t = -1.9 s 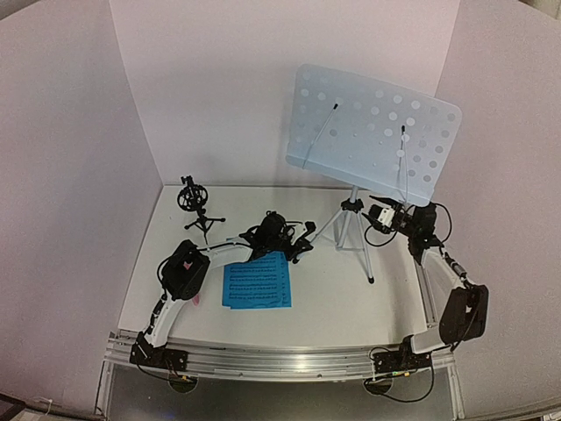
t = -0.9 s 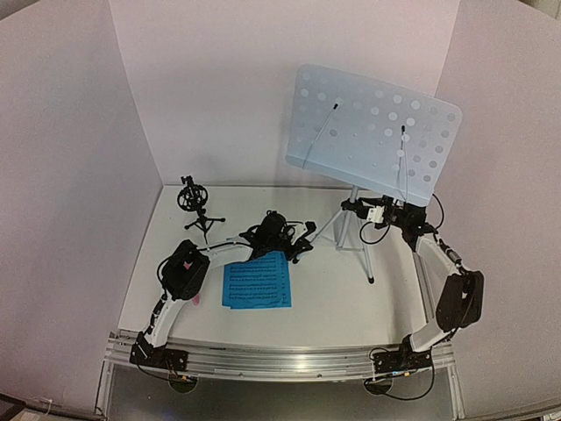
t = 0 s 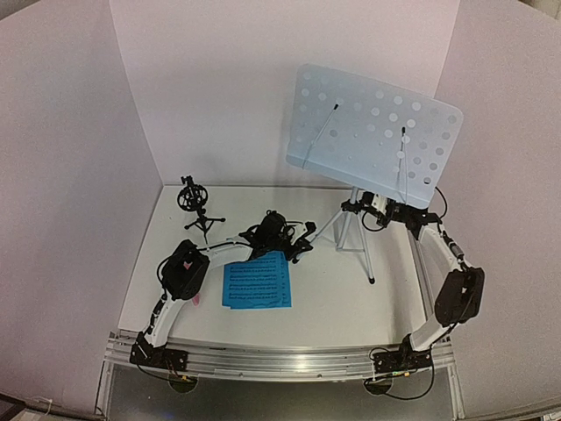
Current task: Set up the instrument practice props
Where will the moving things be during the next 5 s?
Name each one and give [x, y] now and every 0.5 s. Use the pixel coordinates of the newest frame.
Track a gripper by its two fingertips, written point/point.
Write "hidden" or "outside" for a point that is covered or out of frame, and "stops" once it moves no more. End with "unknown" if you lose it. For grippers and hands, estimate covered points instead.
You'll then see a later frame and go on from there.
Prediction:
light blue music stand: [370, 151] [369, 150] [368, 150] [368, 150] [368, 149] [368, 149] [367, 148] [366, 147] [365, 144] [365, 140] [365, 139]
right gripper: [353, 203]/[350, 208] [352, 204]/[351, 208] [352, 204]/[351, 208] [354, 203]/[353, 207] [359, 197]/[357, 203] [359, 198]/[358, 202] [359, 195]/[357, 200] [357, 194]/[356, 198] [356, 191]/[354, 195] [358, 194]/[356, 198] [361, 213]/[360, 217]

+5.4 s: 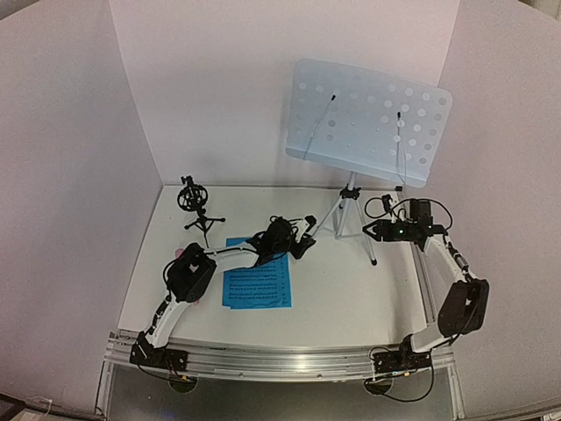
blue music sheet: [253, 270] [253, 270] [253, 270] [253, 270] [253, 270] [251, 270] [251, 266] [252, 261] [254, 246] [257, 237] [261, 230]
left gripper: [316, 241]/[312, 245] [314, 250]/[311, 253] [268, 249]/[275, 263] [234, 269]/[236, 275] [231, 275]/[232, 280] [230, 280]/[231, 283] [229, 275]/[230, 277] [231, 266]/[231, 268] [226, 260]/[226, 262] [225, 255]/[225, 257] [227, 249]/[227, 251]
right gripper: [363, 227]/[363, 231] [361, 229]/[361, 232] [328, 245]/[327, 248] [284, 263]/[282, 267] [274, 265]/[273, 269] [271, 265]/[270, 267] [271, 264]/[270, 266] [273, 257]/[273, 260] [275, 244]/[275, 247] [275, 235]/[275, 237] [276, 230]/[276, 232]

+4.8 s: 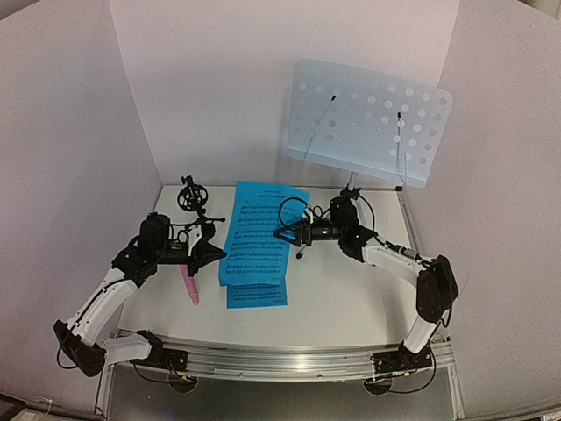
blue music sheet: [259, 234] [270, 211] [288, 177] [346, 112] [370, 89] [394, 83] [381, 89] [385, 89] [391, 75] [381, 72] [372, 76]
left gripper: [226, 253]/[226, 255] [230, 227]/[232, 235] [237, 184]/[241, 205] [251, 143]/[260, 164] [297, 127]/[308, 146] [314, 132]/[324, 146] [310, 126]/[319, 136] [317, 136]/[319, 138] [318, 138]/[320, 140] stops
right gripper: [273, 232]/[273, 234] [287, 214]/[287, 217] [309, 185]/[309, 187] [359, 131]/[359, 133] [385, 113]/[384, 115] [410, 108]/[408, 110] [399, 111]/[397, 113] [401, 113]/[400, 115] [408, 100]/[406, 102] [398, 94]/[396, 95] [393, 94]/[392, 96]

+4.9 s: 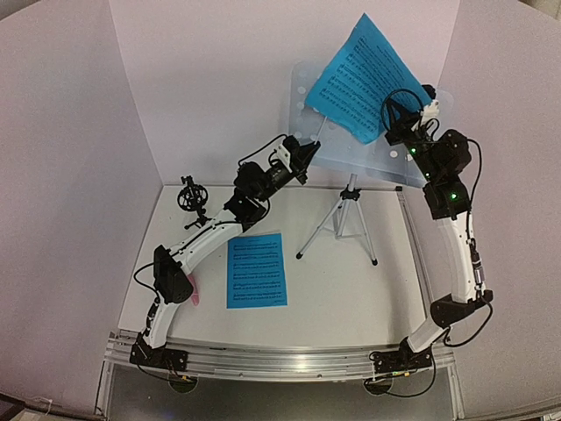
blue music sheet: [366, 82] [386, 63] [377, 65] [367, 69] [368, 67] [371, 63] [361, 67] [351, 74] [343, 83] [332, 113] [330, 130]
left gripper: [319, 142]/[321, 144] [320, 144]/[322, 146] [320, 147]/[322, 149] [320, 148]/[322, 150] [320, 150]/[321, 152] [319, 152]/[321, 154] stops
right gripper: [389, 98]/[387, 100] [405, 83]/[403, 84] [397, 82]/[395, 83] [387, 88]/[385, 89] [390, 84]/[389, 86] [398, 78]/[397, 79] [392, 80]/[391, 81] [387, 84]/[385, 86] [380, 91]/[378, 93] [364, 113]/[363, 115] [356, 129]/[355, 131]

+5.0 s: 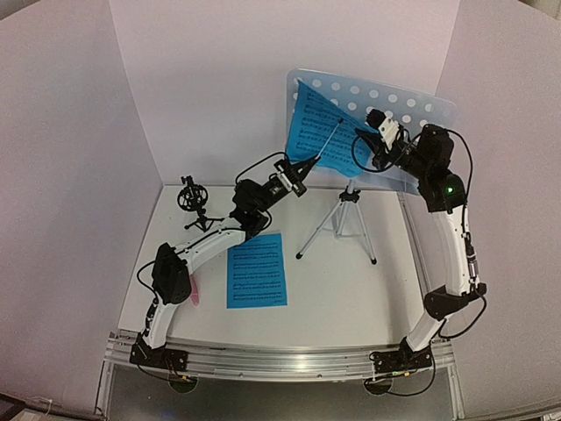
light blue music stand: [366, 146] [364, 144] [363, 143] [365, 144] [366, 146] [366, 145] [361, 140] [362, 141] [360, 139] [358, 133] [358, 132]
blue music sheet: [330, 130] [330, 131] [330, 130] [333, 124] [335, 118] [330, 120] [331, 120] [332, 118] [330, 118] [330, 111] [330, 107]
left gripper: [318, 155]/[320, 158] [318, 155]/[320, 157] [317, 155]/[320, 157] [317, 155]/[320, 157] [317, 155]/[320, 157] [317, 155]/[320, 157] [316, 153]/[319, 156] [316, 153]/[319, 156] [316, 153]/[319, 155] [314, 151]/[319, 159] [316, 159]/[323, 169]
right gripper: [356, 129]/[355, 131] [353, 131]/[353, 134] [357, 129]/[356, 132] [365, 120]/[364, 122] [373, 110]/[371, 112] [368, 107]/[366, 109] [367, 106]/[365, 108] [368, 103]/[366, 105] [367, 108]/[365, 110] [372, 107]/[364, 111] [379, 109]/[366, 114]

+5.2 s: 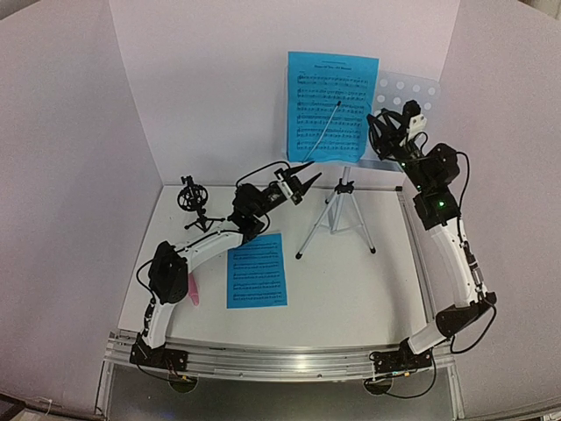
left gripper: [315, 161]/[322, 173] [298, 154]/[305, 165] [281, 147]/[289, 158] [286, 143]/[292, 152] [290, 144]/[291, 147] [287, 144]/[288, 146] [285, 143]/[285, 146] stops
right gripper: [382, 110]/[367, 116] [369, 132]/[354, 140] [355, 155]/[340, 164] [354, 160]/[340, 169] [355, 162]/[340, 172] [355, 162]/[340, 173] [356, 162]/[340, 172] [358, 161]/[342, 169] [361, 161]/[343, 167] [362, 159]/[344, 163] [363, 157]/[344, 160]

